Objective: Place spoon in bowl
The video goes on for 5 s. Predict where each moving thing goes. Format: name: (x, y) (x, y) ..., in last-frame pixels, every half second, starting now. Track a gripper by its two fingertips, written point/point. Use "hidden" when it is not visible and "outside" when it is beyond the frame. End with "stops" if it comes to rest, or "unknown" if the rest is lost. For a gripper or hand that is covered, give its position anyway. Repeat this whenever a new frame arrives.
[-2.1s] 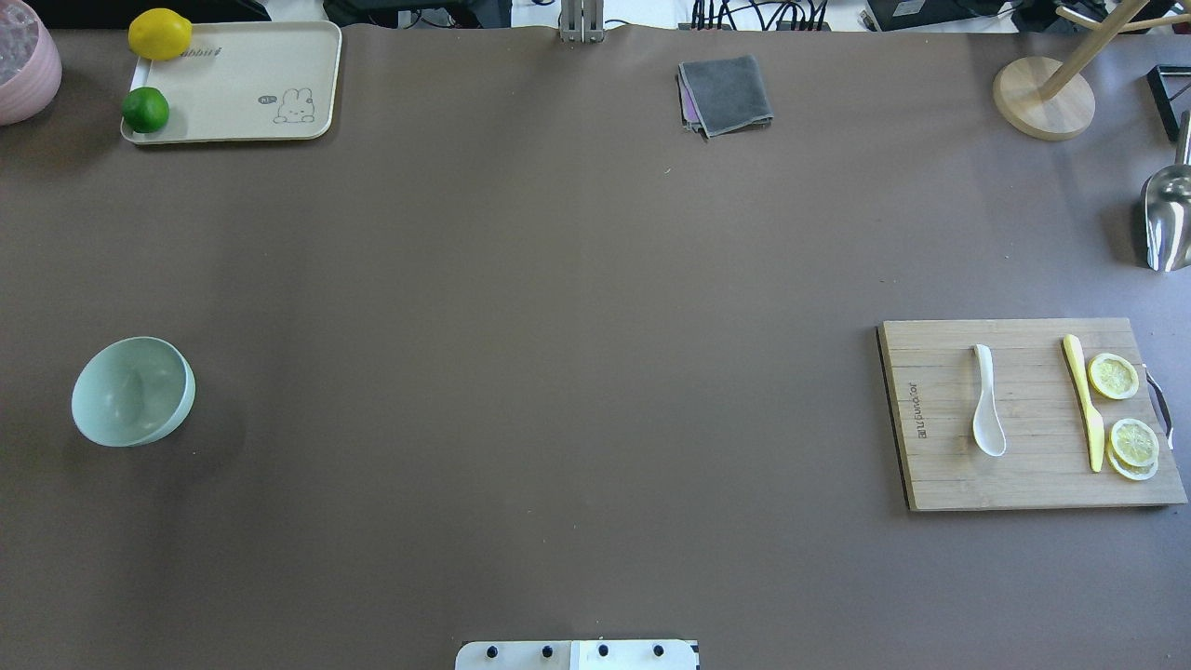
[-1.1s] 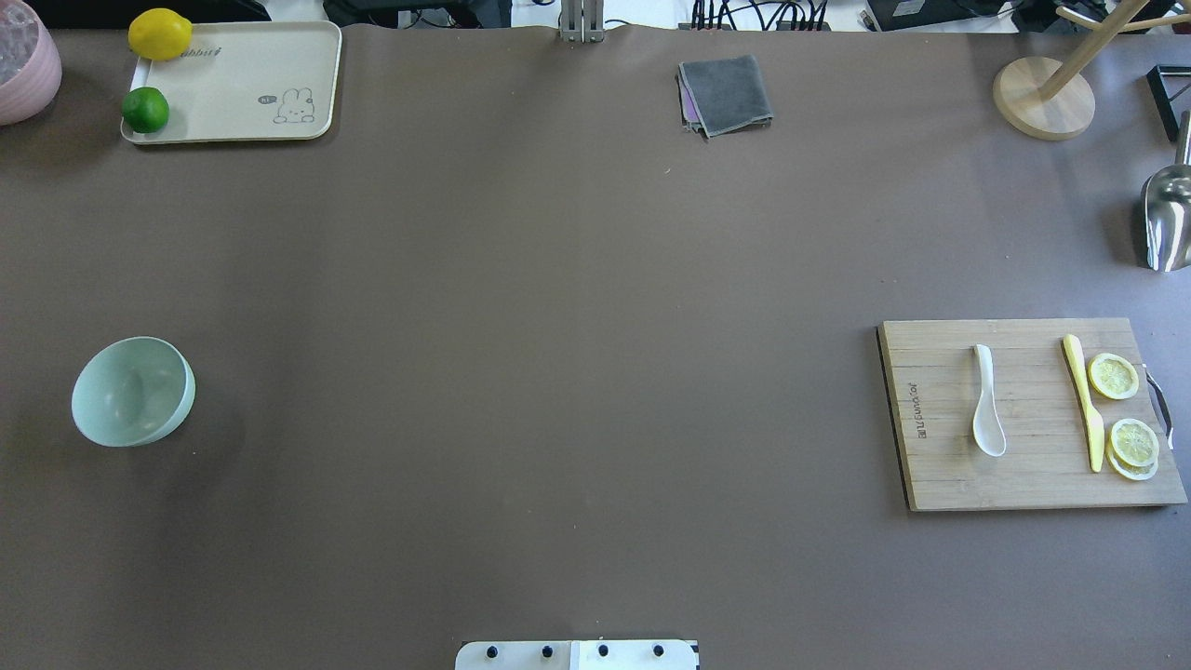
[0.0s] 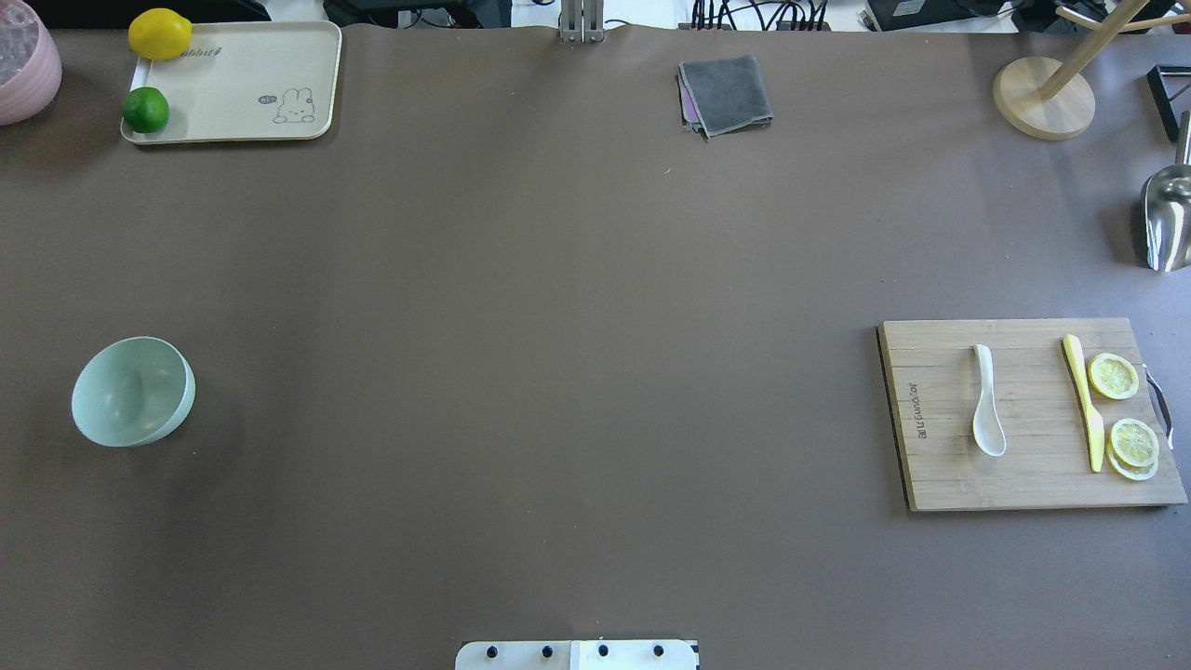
pale green bowl: (132, 391) (132, 391) (132, 391) (132, 391) (132, 391) (132, 391) (141, 387) (178, 373) (215, 359) (325, 359) (503, 374)
robot's left gripper: outside outside outside outside (6, 286)/(65, 298) (48, 337)/(99, 354) (66, 357)/(111, 373) (90, 369)/(102, 374) (117, 362)/(120, 363) (308, 347)/(311, 347) (485, 377)/(488, 377)
robot's right gripper: outside outside outside outside outside outside outside outside (1181, 260)/outside (1053, 270)/(1115, 273) (998, 315)/(1058, 319)

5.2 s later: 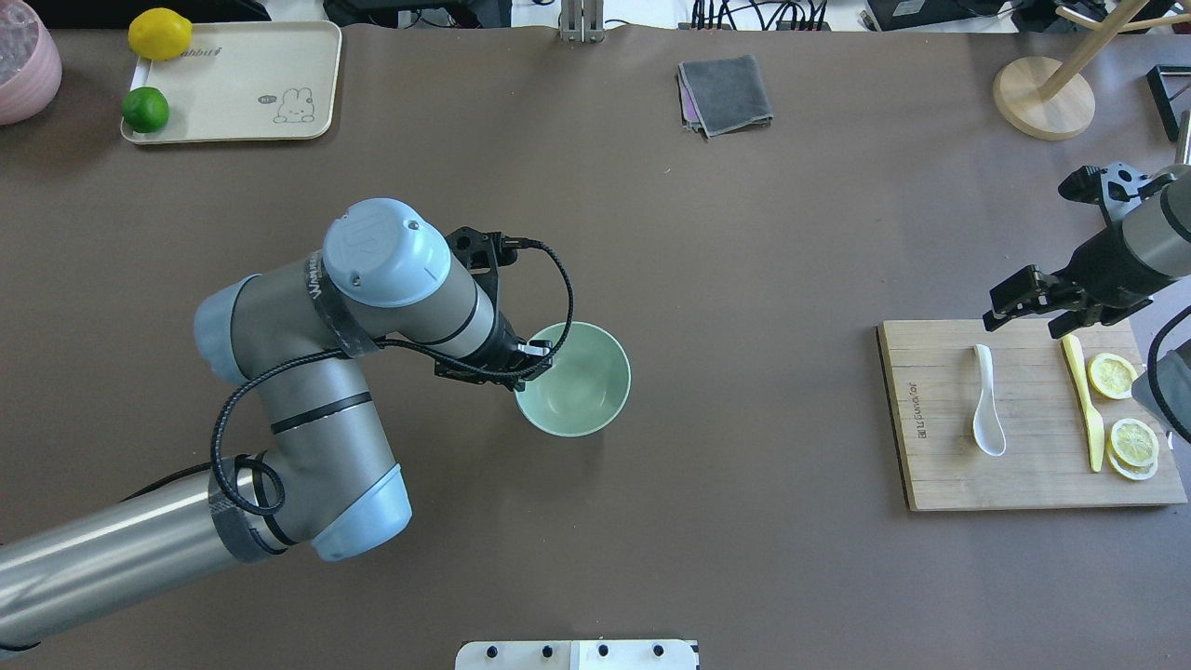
pale green bowl: (573, 380) (591, 388) stops
white ceramic spoon: (988, 406) (988, 406) (988, 406) (988, 406) (989, 407) (920, 389) (807, 360) (693, 338) (621, 364) (590, 385) (590, 384)
robot's left gripper: (517, 383)/(519, 383) (536, 391)/(539, 391) (538, 397)/(540, 397) (538, 398)/(540, 398) (535, 395)/(540, 395) (506, 393)/(572, 393) (417, 401)/(487, 405) (245, 390)/(314, 407) (195, 383)/(261, 403) (192, 381)/(258, 401) (135, 360)/(201, 382)
robot's right gripper: (986, 326)/(1047, 333) (977, 356)/(1038, 365) (966, 371)/(1026, 378) (959, 380)/(1014, 385) (968, 386)/(997, 388) (970, 384)/(982, 385) (862, 323)/(874, 326) (695, 304)/(707, 309) (621, 329)/(634, 336) (636, 319)/(683, 341) (793, 288)/(863, 312)

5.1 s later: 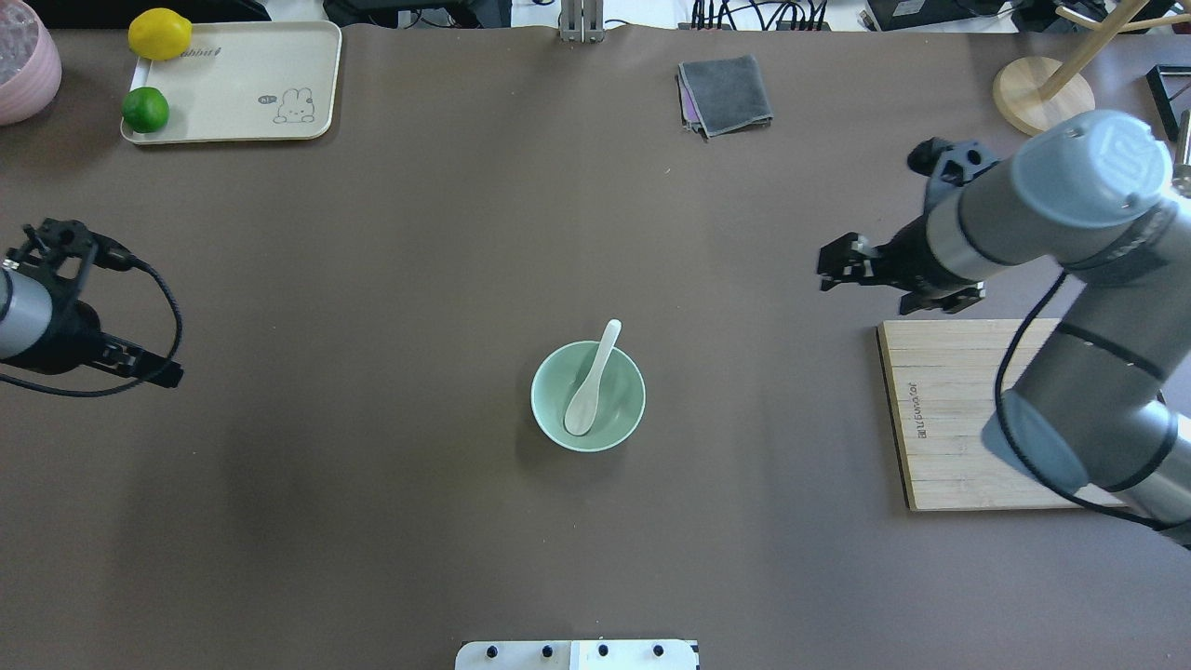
robot's left gripper: (116, 354)/(183, 378) outside/(2, 334) outside outside outside outside outside outside outside outside outside
robot's right gripper: (822, 285)/(893, 307) (1083, 277)/(1158, 278) outside outside outside outside outside outside outside outside outside

